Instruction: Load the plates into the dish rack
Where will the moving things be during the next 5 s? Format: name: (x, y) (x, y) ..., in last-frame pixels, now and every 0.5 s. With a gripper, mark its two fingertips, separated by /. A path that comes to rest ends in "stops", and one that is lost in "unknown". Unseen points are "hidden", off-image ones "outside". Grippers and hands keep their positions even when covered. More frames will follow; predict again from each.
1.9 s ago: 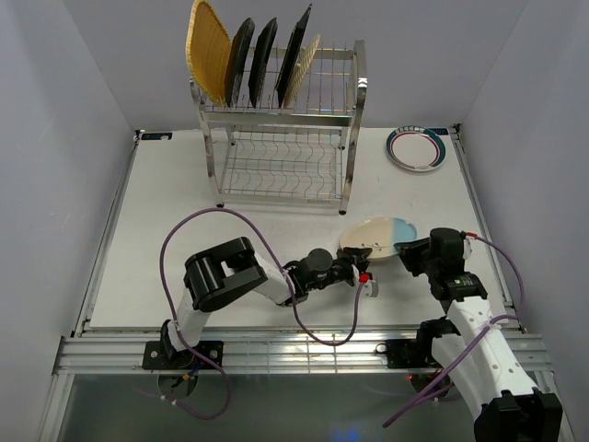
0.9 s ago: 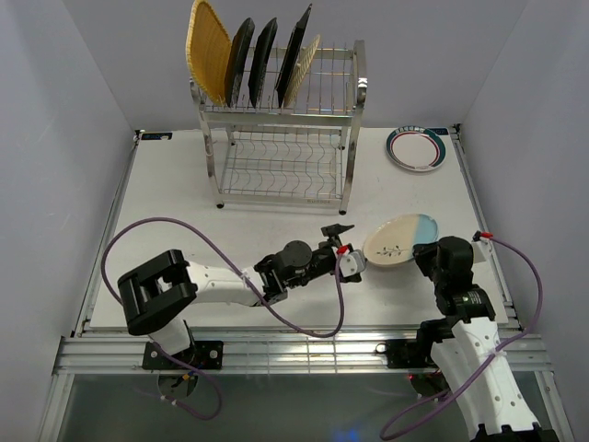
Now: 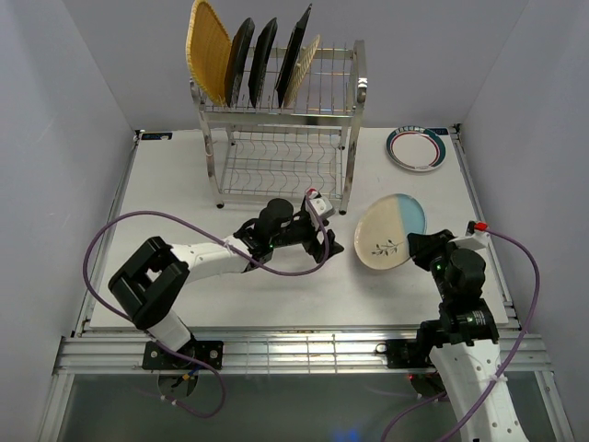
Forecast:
cream and blue plate: (390, 232) (386, 237) (376, 231) (372, 229) (367, 230) (363, 232) (360, 234) (360, 236) (357, 237) (350, 237) (337, 223)
robot's left gripper: (329, 223)/(343, 247) (327, 226)/(341, 248) (328, 229)/(342, 251) (323, 218)/(338, 235) (324, 216)/(337, 231) (328, 222)/(333, 231) (327, 227)/(329, 231) (326, 232)/(327, 234) (324, 230)/(325, 231) (317, 228)/(318, 228) (305, 215)/(308, 216)
robot's right gripper: (411, 234)/(414, 236) (406, 237)/(409, 239) (399, 232)/(401, 234) (399, 228)/(402, 229) (394, 226)/(396, 226) (387, 226)/(389, 226) (389, 221)/(391, 221) (389, 221)/(392, 220) (388, 221)/(392, 220) (385, 223)/(398, 224) (385, 223)/(406, 222)

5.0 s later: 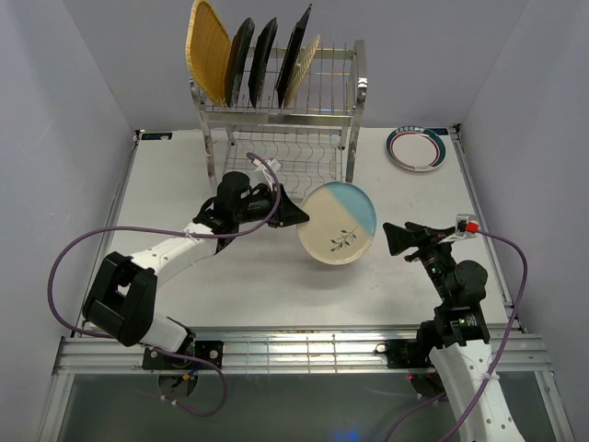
cream and blue plate: (337, 223) (320, 216) (318, 216) (318, 223) (315, 219) (309, 220) (308, 222) (309, 223) (309, 223) (330, 238) (337, 233)
robot's left gripper: (306, 216)/(309, 216) (293, 211)/(296, 211) (292, 212)/(295, 212) (293, 219)/(297, 218) (290, 217)/(294, 217) (285, 219)/(289, 218) (284, 221)/(288, 220) (285, 221)/(289, 220) (286, 220)/(291, 218) (283, 207)/(306, 202) (279, 195)/(304, 190)
robot's right gripper: (386, 223)/(406, 222) (375, 222)/(397, 217) (337, 220)/(362, 210) (314, 244)/(341, 225) (295, 264)/(321, 241) (292, 258)/(317, 239) (292, 248)/(310, 236) (296, 246)/(307, 238) (301, 242)/(305, 240) (315, 249)/(318, 246) (328, 231)/(333, 229)

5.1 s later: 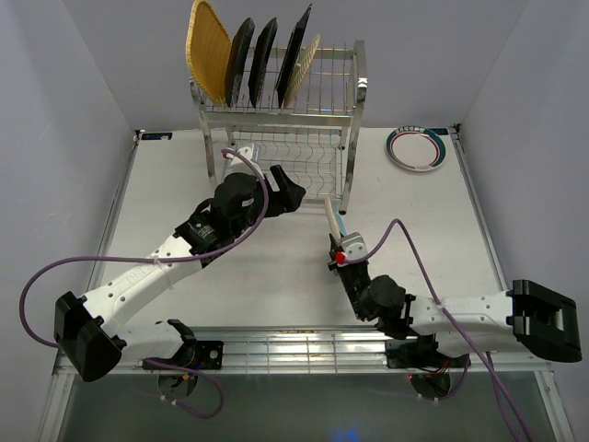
cream and blue plate: (337, 230) (333, 216) (331, 182) (325, 119) (330, 88) (331, 66) (326, 60) (322, 56) (317, 57) (311, 59) (310, 59)
robot's left gripper: (278, 194)/(303, 190) (266, 184)/(294, 186) (265, 177)/(295, 184) (265, 175)/(295, 186) (267, 176)/(296, 188) stops
robot's right gripper: (331, 232)/(336, 230) (329, 214)/(335, 212) (327, 170)/(333, 167) (325, 96)/(333, 95) (340, 58)/(346, 59) (344, 45)/(349, 47) (330, 39)/(335, 40) (323, 34)/(329, 35) (312, 38)/(318, 38) (299, 35)/(312, 35) (300, 35)/(317, 35)

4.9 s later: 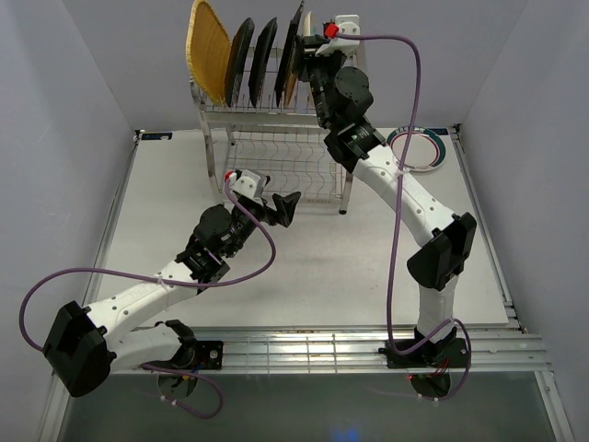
white plate with green and red rim: (415, 148) (415, 148) (415, 148) (415, 148) (415, 148) (415, 148) (415, 148) (407, 155) (395, 165) stops
robot's right gripper: (298, 36)/(315, 35) (326, 33)/(345, 35) (411, 60)/(432, 75) (419, 114)/(429, 134) (418, 137)/(424, 156) (410, 160)/(415, 179) (412, 157)/(414, 174) (411, 174)/(411, 174) (398, 185)/(398, 189) (398, 178)/(400, 195) (373, 160)/(393, 167)

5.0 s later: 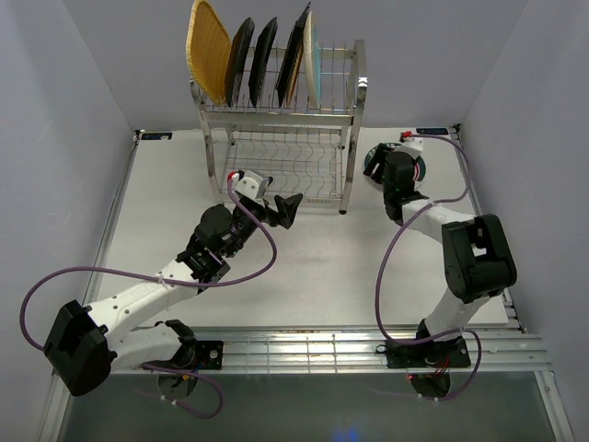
white plate with green and red rim: (395, 167) (395, 167) (395, 167) (395, 167) (395, 166) (395, 166) (395, 164) (401, 160) (412, 148) (426, 125) (446, 93)
robot's right gripper: (373, 160)/(393, 167) (391, 177)/(414, 171) (402, 188)/(416, 173) (392, 200)/(401, 182) (398, 202)/(404, 185) (398, 192)/(404, 178) (397, 184)/(400, 176) (400, 179)/(400, 179) (404, 178)/(405, 177) (413, 146)/(414, 146) (423, 119)/(424, 119)

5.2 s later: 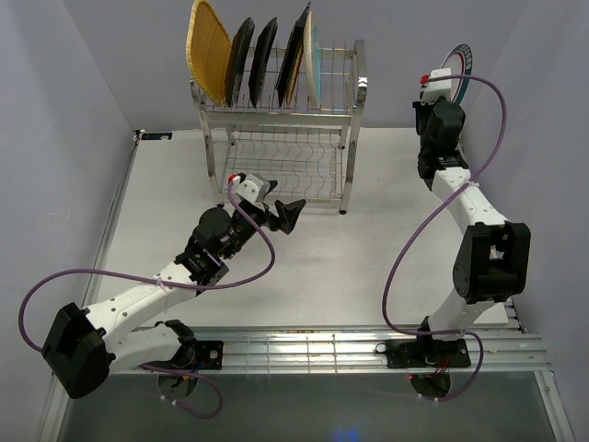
white plate with green and red rim: (455, 78) (430, 41) (397, 14) (365, 28) (345, 39) (345, 47) (349, 55) (349, 62) (347, 62) (341, 61) (334, 62)
robot's right gripper: (431, 102)/(432, 102) (413, 72)/(414, 72) (387, 49)/(388, 48) (357, 60)/(358, 59) (342, 61)/(343, 60) (342, 65)/(343, 65) (344, 75)/(345, 75) (338, 71)/(348, 69) (328, 65)/(344, 63) (319, 58)/(332, 56) (317, 69)/(333, 65)

